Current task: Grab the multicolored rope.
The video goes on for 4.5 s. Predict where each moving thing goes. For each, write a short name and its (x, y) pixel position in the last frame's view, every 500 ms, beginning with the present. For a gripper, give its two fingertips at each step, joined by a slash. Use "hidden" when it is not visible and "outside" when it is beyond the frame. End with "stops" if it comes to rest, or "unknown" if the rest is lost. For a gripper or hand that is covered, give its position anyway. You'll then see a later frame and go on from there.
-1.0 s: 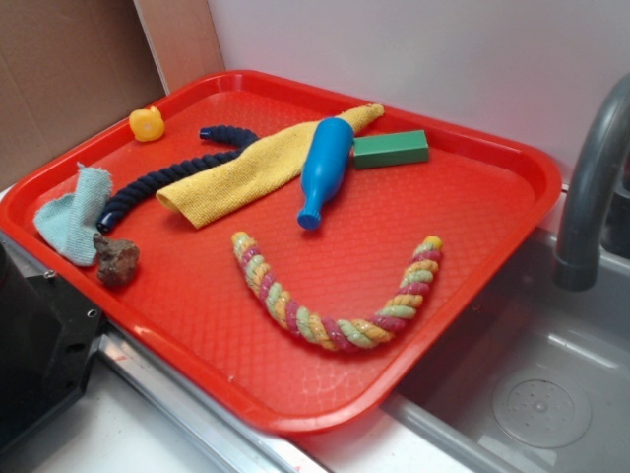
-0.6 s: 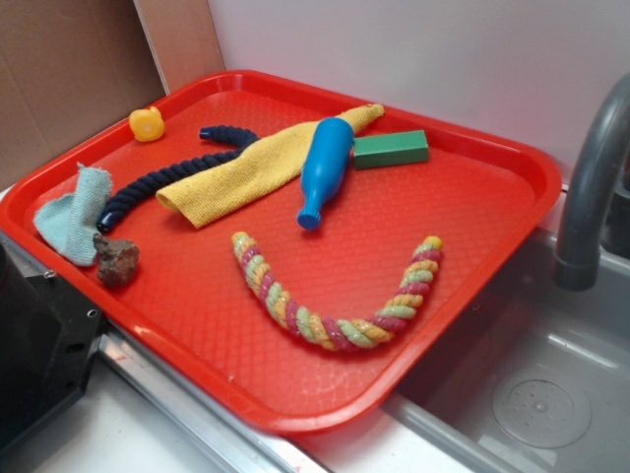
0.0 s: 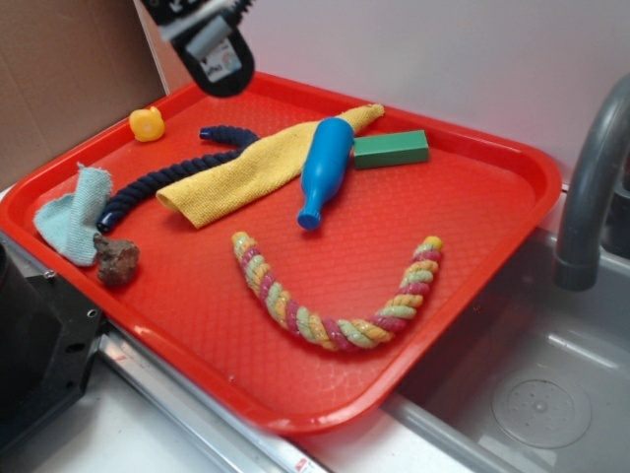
multicolored rope: (337, 329) (337, 329) (337, 329) (337, 329) (337, 329) (337, 329) (337, 329) (333, 326) (317, 313) (195, 244)
robot's right gripper: (237, 21)/(255, 45) (308, 99)/(304, 127) (401, 244)/(357, 277) (424, 254)/(372, 308) (316, 201)/(298, 285) (319, 200)/(302, 284) (326, 294)/(299, 372) (353, 299)/(326, 369) (304, 298)/(292, 334) (190, 183)/(192, 210)

